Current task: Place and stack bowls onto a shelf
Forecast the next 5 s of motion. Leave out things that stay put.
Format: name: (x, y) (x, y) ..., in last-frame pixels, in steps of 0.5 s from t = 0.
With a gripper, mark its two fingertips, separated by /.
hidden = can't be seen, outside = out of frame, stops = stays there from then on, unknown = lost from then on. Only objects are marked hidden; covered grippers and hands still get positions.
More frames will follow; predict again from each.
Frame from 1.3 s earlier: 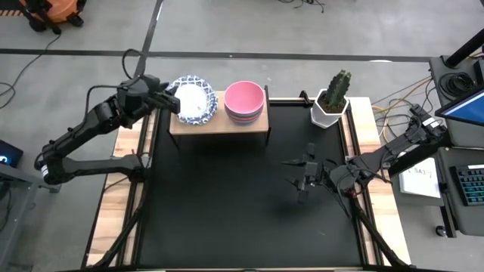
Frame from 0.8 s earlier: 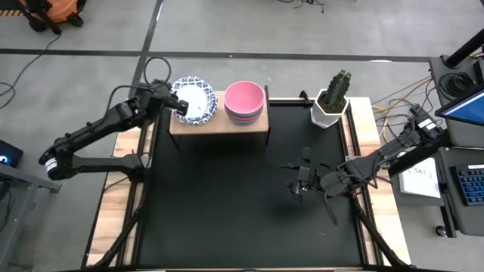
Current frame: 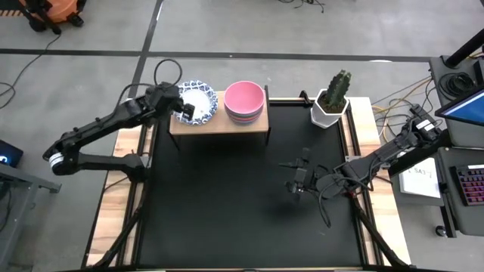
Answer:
left gripper: (181, 96)/(178, 100) (199, 158)/(198, 162) (191, 154)/(191, 158) (193, 157)/(193, 159) (187, 158)/(187, 161) (190, 162)/(190, 164) stops
right gripper: (278, 165)/(284, 184) (280, 160)/(285, 178) (287, 152)/(289, 164) (294, 152)/(296, 163) (306, 149)/(307, 161) (307, 151)/(308, 162) (305, 151)/(305, 159) stops

